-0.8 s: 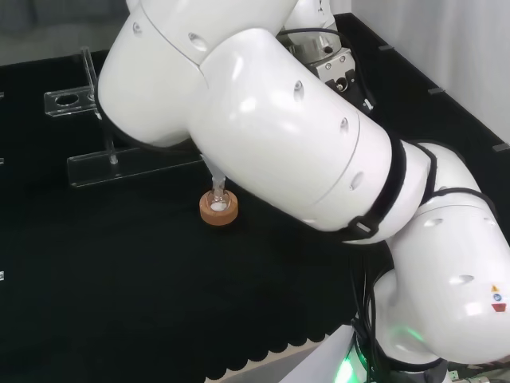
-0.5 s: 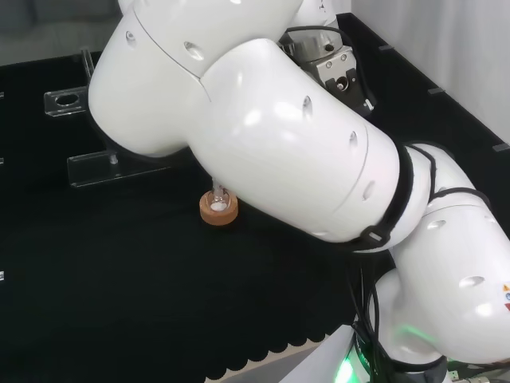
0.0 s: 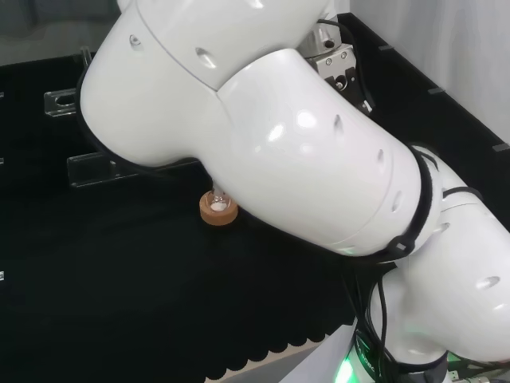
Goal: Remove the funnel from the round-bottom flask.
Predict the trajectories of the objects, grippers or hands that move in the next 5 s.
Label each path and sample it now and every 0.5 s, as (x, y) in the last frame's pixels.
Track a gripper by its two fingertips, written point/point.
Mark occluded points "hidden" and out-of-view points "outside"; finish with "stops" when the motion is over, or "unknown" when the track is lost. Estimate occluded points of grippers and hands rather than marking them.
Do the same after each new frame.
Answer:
robot gripper: (337, 149)/(373, 135) (315, 148)/(351, 136) (287, 157)/(317, 146) (259, 166)/(283, 156) (237, 171)/(257, 154) (215, 171)/(238, 156) (205, 170)/(232, 161) (205, 171)/(232, 168) (209, 171)/(227, 170) (210, 158)/(226, 158) (210, 139)/(226, 139)

